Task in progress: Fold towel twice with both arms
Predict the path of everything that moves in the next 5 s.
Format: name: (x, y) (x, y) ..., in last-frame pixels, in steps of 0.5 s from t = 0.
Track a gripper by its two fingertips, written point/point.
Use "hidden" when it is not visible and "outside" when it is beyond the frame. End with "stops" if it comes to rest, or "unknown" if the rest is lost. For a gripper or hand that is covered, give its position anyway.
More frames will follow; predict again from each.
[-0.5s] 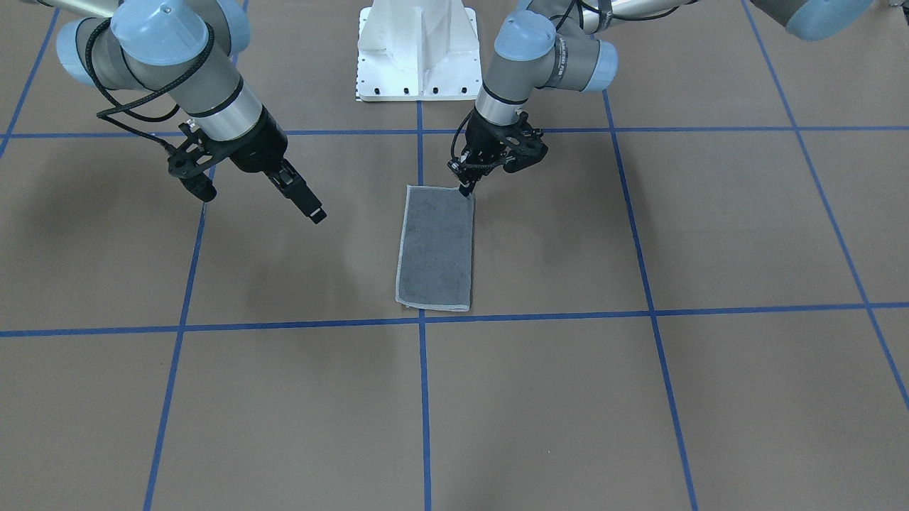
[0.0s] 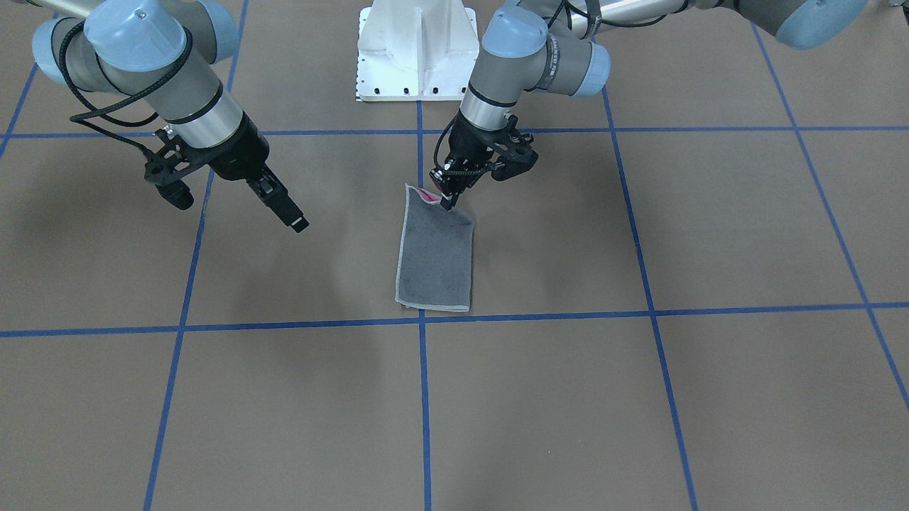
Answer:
grey towel with pink underside: (435, 253) (436, 275) (437, 296) (432, 303) (426, 311) (423, 315) (419, 317) stops
robot's left gripper: (445, 209)/(445, 209) (443, 276)/(443, 276) (446, 301)/(446, 301) (436, 303)/(435, 303) (421, 302)/(421, 302) (399, 315)/(398, 315) (392, 322)/(391, 322) (396, 330)/(374, 344) (410, 329)/(369, 355) (460, 306)/(425, 330) (551, 293)/(517, 312)
robot's right gripper: (304, 229)/(279, 198) (289, 236)/(264, 204) (287, 238)/(261, 207) (287, 238)/(262, 206) (288, 237)/(263, 206) (289, 238)/(263, 207) (290, 239)/(264, 208) (279, 241)/(254, 209) (276, 247)/(250, 216) (307, 272)/(280, 240) (318, 268)/(286, 240)

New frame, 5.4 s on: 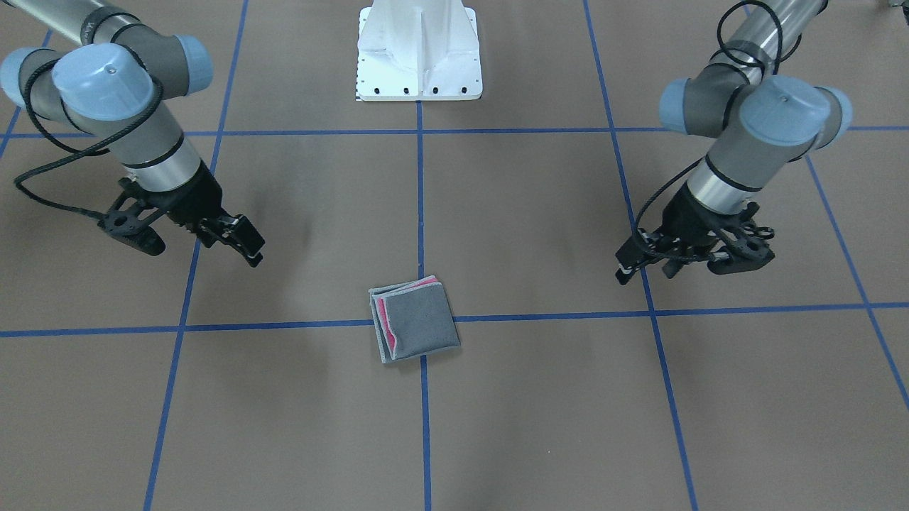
robot's left gripper: (661, 277)/(618, 283) (820, 248)/(765, 243) (893, 211)/(833, 200) outside/(880, 178) outside/(902, 167) outside/(900, 180) outside stops
robot's right gripper: (263, 266)/(222, 248) (127, 259)/(75, 252) outside outside outside outside outside outside stops

